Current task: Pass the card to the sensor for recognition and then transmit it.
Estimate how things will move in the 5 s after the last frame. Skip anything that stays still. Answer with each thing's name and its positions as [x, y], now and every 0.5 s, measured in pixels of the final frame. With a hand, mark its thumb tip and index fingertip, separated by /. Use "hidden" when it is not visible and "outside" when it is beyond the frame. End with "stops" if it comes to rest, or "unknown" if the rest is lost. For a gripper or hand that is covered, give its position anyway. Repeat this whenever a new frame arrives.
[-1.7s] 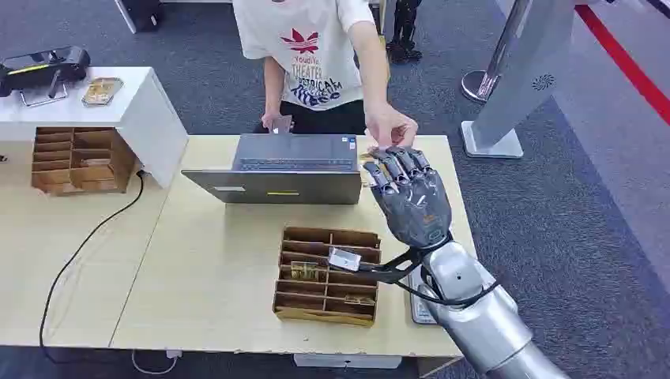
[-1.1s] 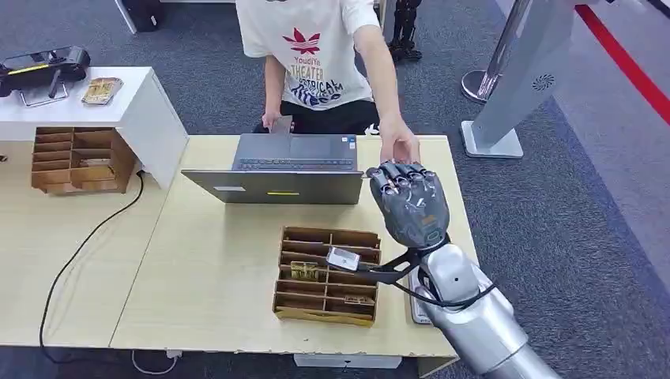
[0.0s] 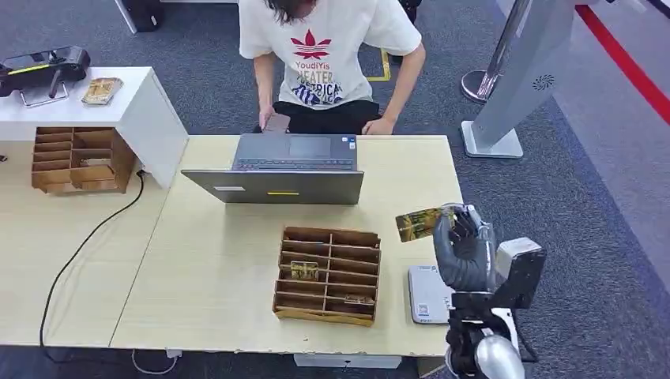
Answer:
gold patterned card: [422, 223] [424, 260] [424, 292] [419, 288] [420, 276] [429, 275] [433, 281] [426, 288] stops
grey robot hand: [444, 217]/[445, 211] [444, 253]/[445, 248] [443, 285]/[445, 280] [434, 281]/[439, 276] [432, 270]/[436, 264] [442, 269]/[445, 264] [446, 273]/[450, 268] [437, 278]/[439, 273] stops

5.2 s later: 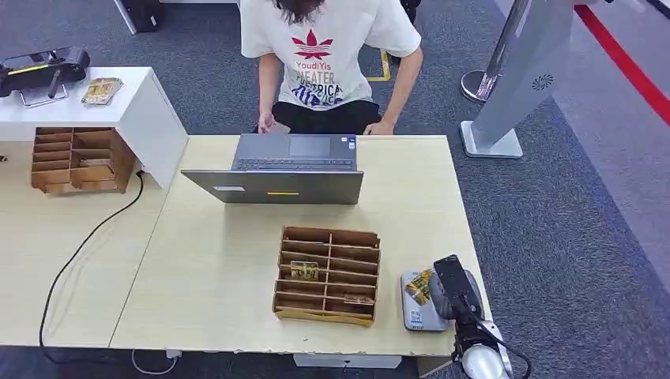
human hand on the left: [273, 125]/[263, 133] [273, 125]/[263, 133] [273, 125]/[263, 133] [273, 125]/[263, 133] [273, 124]/[263, 133] [273, 124]/[263, 133] [273, 123]/[263, 133] [273, 122]/[263, 133] [282, 116]/[272, 128] [300, 100]/[292, 116] [313, 89]/[303, 107]
human hand on the right: [364, 133]/[371, 135] [364, 133]/[370, 135] [364, 133]/[370, 135] [363, 133]/[370, 135] [374, 138]/[382, 143] [385, 142]/[395, 152] [387, 159]/[397, 166] [388, 170]/[398, 174] stops

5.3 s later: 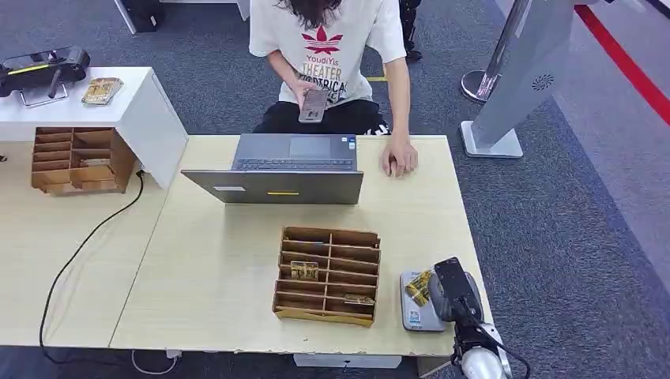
gold patterned card: [422, 287] [422, 287] [422, 287] [433, 272] [452, 248] [412, 229] [383, 180] hidden hidden [395, 155] [393, 154]
grey robot hand: [433, 277]/[437, 272] [433, 277]/[437, 272] [433, 277]/[437, 272] [447, 265]/[450, 259] [469, 245]/[471, 238] [430, 226]/[427, 218] [392, 177]/[389, 168] [389, 140]/[387, 127] [392, 152]/[393, 102] [375, 169]/[416, 102] [373, 219]/[436, 166]
human hand on the left: [318, 88]/[303, 107] [315, 88]/[301, 106] [312, 89]/[300, 106] [316, 92]/[299, 107] [315, 91]/[295, 108] [305, 96]/[286, 110] [294, 101]/[277, 115] [286, 104]/[271, 115] [289, 96]/[276, 108] [303, 87]/[291, 103] [308, 82]/[297, 101]
human hand on the right: [387, 172]/[398, 175] [387, 172]/[398, 175] [387, 172]/[398, 175] [387, 172]/[398, 175] [387, 172]/[398, 175] [385, 169]/[395, 174] [364, 143]/[387, 154] [369, 137]/[391, 145] [386, 152]/[399, 155] [383, 156]/[402, 164] [380, 151]/[401, 165]

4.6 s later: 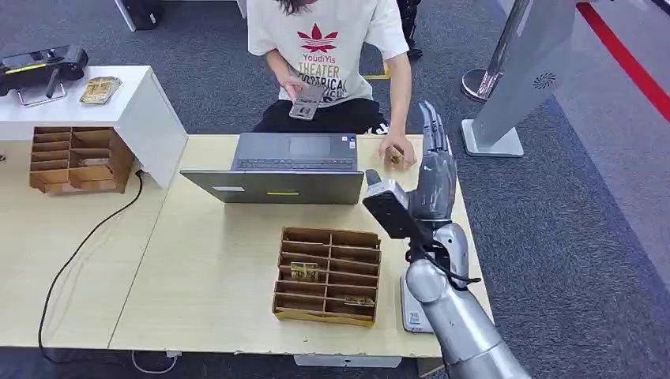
gold patterned card: [395, 155] [392, 154] [392, 154] [392, 154] [392, 154] [393, 157] [394, 161] [391, 166] [387, 172] stops
grey robot hand: [371, 172]/[422, 104] [374, 231]/[439, 182] [372, 251]/[382, 236] [346, 270]/[351, 236] [348, 266]/[350, 246] [354, 258]/[354, 249] [357, 252]/[358, 244] [359, 252]/[358, 237] [360, 251]/[358, 231] [361, 251]/[359, 234] [362, 250]/[360, 240]

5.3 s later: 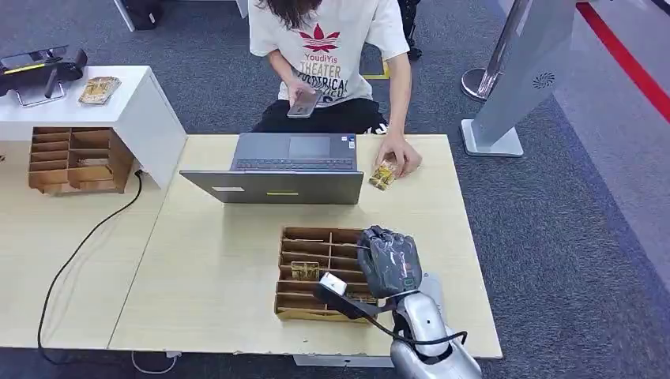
gold patterned card: [360, 247] [360, 242] [361, 237] [361, 232] [370, 221] [383, 171] [382, 139] [379, 129] [384, 138] [397, 150] [409, 161]
grey robot hand: [362, 250]/[361, 243] [365, 246]/[364, 239] [368, 243]/[367, 235] [371, 239]/[370, 230] [386, 232]/[386, 224] [399, 182]/[399, 174] [392, 147]/[392, 141] [387, 137]/[388, 126] [384, 155]/[394, 134] [399, 184]/[402, 163] [415, 213]/[409, 192]
human hand on the left: [313, 91]/[291, 106] [310, 91]/[289, 105] [307, 90]/[288, 105] [304, 90]/[286, 105] [299, 98]/[275, 110] [296, 98]/[273, 110] [295, 98]/[273, 110] [293, 97]/[271, 108] [292, 100]/[270, 107] [298, 99]/[277, 108] [304, 98]/[285, 109]
human hand on the right: [377, 164]/[398, 175] [384, 170]/[403, 178] [392, 175]/[408, 181] [399, 180]/[412, 184] [388, 205]/[417, 210] [396, 204]/[417, 207] [395, 163]/[412, 168] [378, 129]/[394, 131] [382, 139]/[396, 142] [393, 153]/[407, 152] [403, 166]/[418, 162]

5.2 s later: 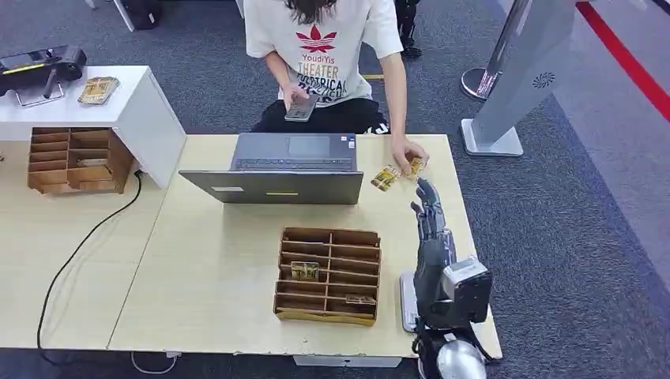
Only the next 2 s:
gold patterned card: [415, 165] [403, 163] [397, 162] stops
grey robot hand: [421, 225]/[412, 203] [421, 265]/[410, 237] [402, 280]/[387, 248] [382, 278]/[364, 246] [381, 276]/[361, 245]
human hand on the right: [407, 172]/[422, 166] [395, 160]/[405, 169] stops

